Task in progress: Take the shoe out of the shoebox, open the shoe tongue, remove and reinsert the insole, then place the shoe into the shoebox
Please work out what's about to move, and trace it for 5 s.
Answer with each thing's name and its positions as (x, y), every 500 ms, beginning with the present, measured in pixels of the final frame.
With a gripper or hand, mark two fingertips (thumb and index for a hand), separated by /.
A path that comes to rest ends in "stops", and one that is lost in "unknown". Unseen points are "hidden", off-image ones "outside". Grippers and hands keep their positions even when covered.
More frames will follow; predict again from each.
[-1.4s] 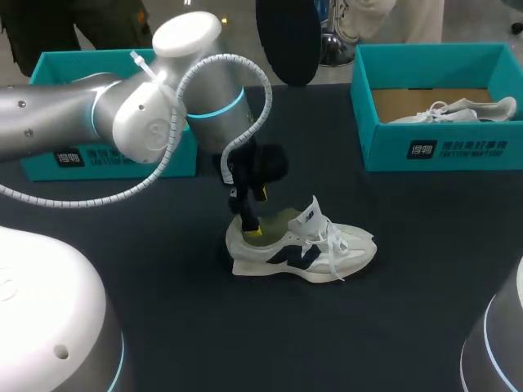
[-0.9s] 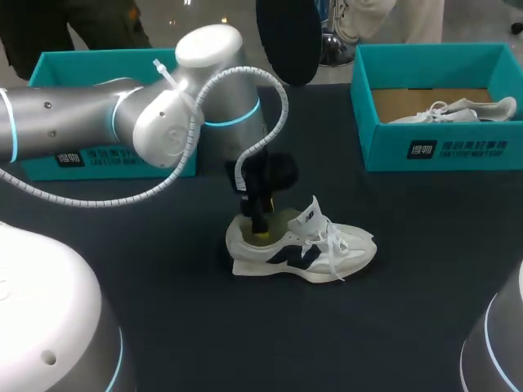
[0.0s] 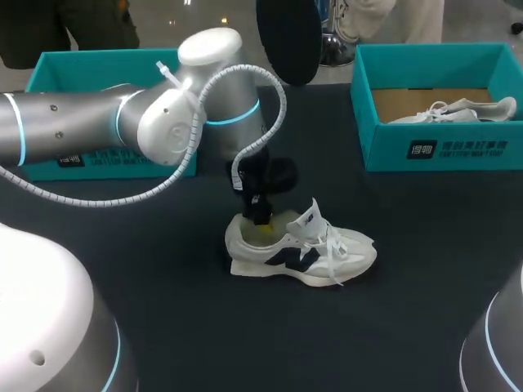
white sneaker: (299, 247) (280, 252) (261, 257) (248, 262) (256, 267) (264, 270) (270, 272) stops
black and blue insole: (288, 16) (292, 13) (297, 9) (301, 6) stops
robot's left gripper: (268, 229)/(267, 231) (267, 218)/(266, 220) (262, 218)/(260, 219) (261, 221)/(259, 222) (270, 227)/(267, 227) (276, 233)/(273, 233) (294, 227)/(269, 233) (298, 184)/(262, 209) (269, 158)/(242, 193) (255, 138)/(237, 181) (251, 133)/(238, 179)

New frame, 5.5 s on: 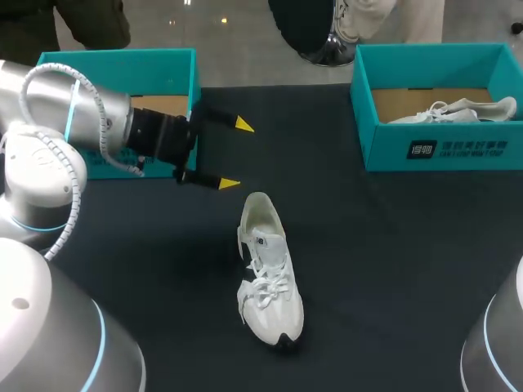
black and blue insole: (299, 3) (299, 3) (299, 3) (299, 3) (299, 3) (298, 11) (294, 31) (294, 69) (295, 90) (280, 97) (268, 100)
robot's left gripper: (250, 134)/(238, 180) (248, 120)/(240, 166) (246, 103)/(247, 146) (255, 74)/(257, 117) (256, 73)/(258, 116) (256, 73)/(258, 116) (257, 73)/(258, 116) (256, 73)/(258, 116) (257, 75)/(259, 117) (258, 76)/(259, 116) (266, 77)/(267, 116)
robot's right gripper: outside outside outside outside outside outside outside (293, 22)/(294, 23) (299, 50)/(299, 51) (278, 57)/(279, 59) (264, 60)/(265, 61)

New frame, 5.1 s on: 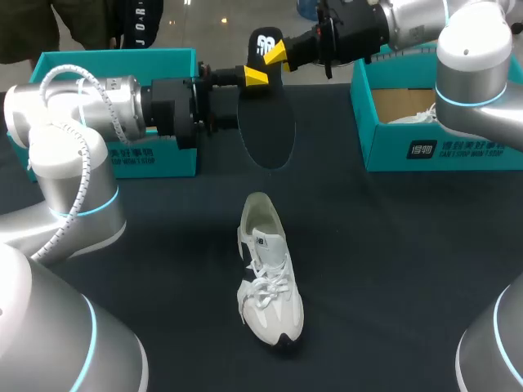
black and blue insole: (266, 101) (265, 100) (263, 104) (260, 114) (262, 118) stops
human hand: outside outside outside (31, 4)/(43, 16) (30, 4)/(44, 29) (27, 2)/(40, 17) outside outside outside (2, 8)/(9, 18) outside
robot's left gripper: (266, 80)/(267, 113) (264, 97)/(264, 100) (261, 100)/(261, 103) (257, 107)/(257, 109) (260, 110)/(260, 113) (260, 113)/(260, 116) (261, 113)/(261, 116) stops
robot's right gripper: (265, 61)/(265, 63) (264, 63)/(265, 64) (266, 51)/(272, 68) (283, 16)/(309, 43) (281, 11)/(319, 24) (279, 12)/(319, 21) (282, 23)/(323, 30) (271, 21)/(316, 24) stops

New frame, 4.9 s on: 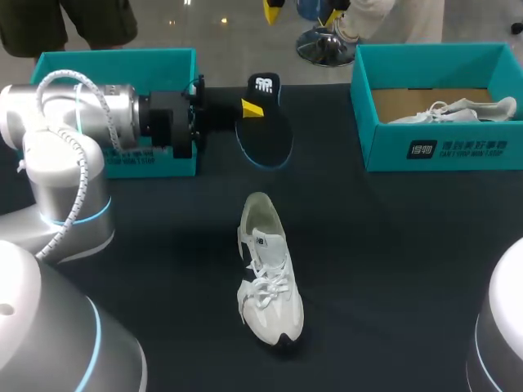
black and blue insole: (264, 123) (259, 118) (257, 115) (253, 114) (252, 116) (250, 118) (249, 119) (251, 121) (252, 122) (255, 121) (259, 119)
robot's left gripper: (262, 115)/(261, 117) (257, 111)/(257, 115) (255, 114)/(255, 117) (253, 112)/(253, 115) (255, 116)/(255, 119) (251, 121)/(250, 124) (249, 126)/(248, 128) (247, 124)/(246, 126) (252, 124)/(252, 125) (256, 123)/(256, 123) (256, 123)/(256, 123)

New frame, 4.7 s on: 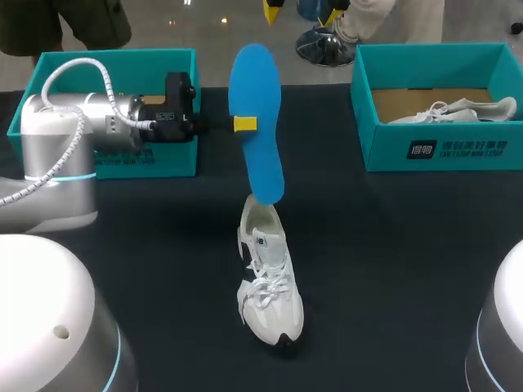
black and blue insole: (257, 121) (260, 117) (262, 114) (262, 113) (262, 112) (262, 112) (262, 112) (259, 108) (252, 98) (244, 91) (238, 102)
robot's left gripper: (256, 124)/(255, 124) (256, 123)/(256, 123) (263, 112)/(262, 111) (262, 106)/(262, 105) (260, 105)/(260, 103) (261, 105)/(261, 103) (261, 105)/(260, 103) (261, 105)/(260, 103) (250, 93)/(250, 92) (242, 95)/(241, 96) (236, 107)/(236, 107)

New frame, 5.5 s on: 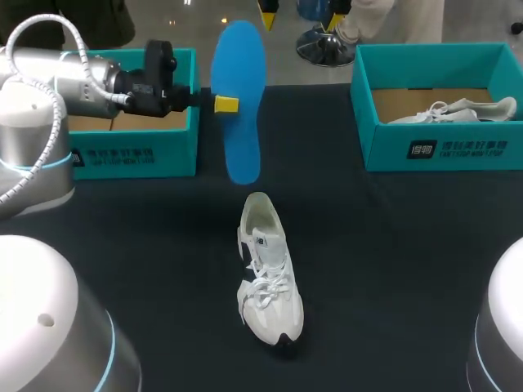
black and blue insole: (239, 100) (230, 100) (226, 103) (226, 105) (222, 106) (214, 121) (212, 126) (212, 124) (206, 115) (209, 131) (215, 128)
robot's left gripper: (237, 105)/(237, 105) (224, 103)/(224, 105) (225, 113)/(225, 115) (224, 114)/(224, 116) (224, 108)/(223, 111) (212, 119)/(212, 122) (213, 126)/(213, 129) (213, 125)/(212, 129) (206, 108)/(206, 111) (209, 124)/(209, 126) (210, 125)/(210, 127)

